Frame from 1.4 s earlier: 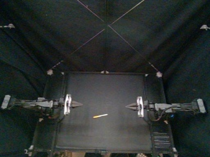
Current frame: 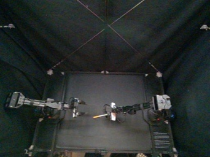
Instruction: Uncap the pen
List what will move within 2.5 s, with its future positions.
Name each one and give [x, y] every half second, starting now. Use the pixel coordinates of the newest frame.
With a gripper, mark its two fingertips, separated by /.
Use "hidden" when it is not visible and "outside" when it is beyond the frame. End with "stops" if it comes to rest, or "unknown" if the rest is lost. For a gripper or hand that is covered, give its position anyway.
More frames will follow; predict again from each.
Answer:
white pen with orange cap: [100, 116] [100, 116] [100, 111] [99, 110] stops
robot's left gripper: [88, 106]/[86, 114] [90, 107]/[89, 115] [94, 106]/[93, 114] [96, 106]/[96, 114] [96, 107]/[96, 112] [96, 107]/[96, 110]
robot's right gripper: [107, 119]/[107, 111] [108, 118]/[108, 114] [108, 113]/[108, 111] [108, 113]/[108, 110] [107, 113]/[108, 110] [111, 112]/[111, 109]

